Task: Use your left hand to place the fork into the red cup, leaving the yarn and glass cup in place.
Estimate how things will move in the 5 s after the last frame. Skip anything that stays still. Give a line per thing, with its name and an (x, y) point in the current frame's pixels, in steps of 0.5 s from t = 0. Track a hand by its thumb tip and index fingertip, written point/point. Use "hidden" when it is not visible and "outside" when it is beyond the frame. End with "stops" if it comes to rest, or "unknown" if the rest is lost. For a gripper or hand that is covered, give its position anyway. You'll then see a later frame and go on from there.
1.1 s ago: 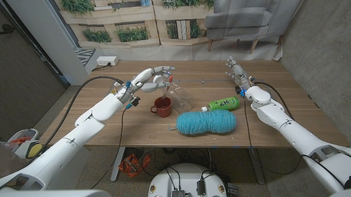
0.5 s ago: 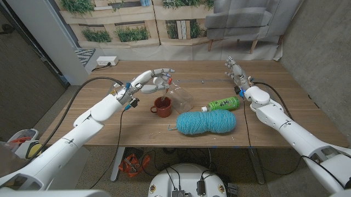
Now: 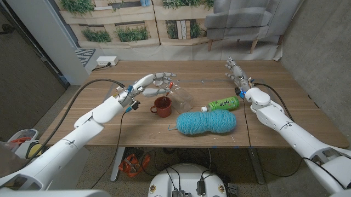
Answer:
fork with red handle: (167, 94) (167, 96) (167, 97) (168, 98) (168, 100) stops
left robot hand: (169, 90)/(175, 75) (171, 92)/(177, 78) (171, 94)/(177, 80) (171, 96)/(178, 82) (171, 97)/(178, 84) (172, 99)/(179, 87) (172, 100)/(179, 88) (172, 99)/(179, 87) (173, 99)/(178, 86) (173, 97)/(176, 83) (173, 93)/(174, 78)

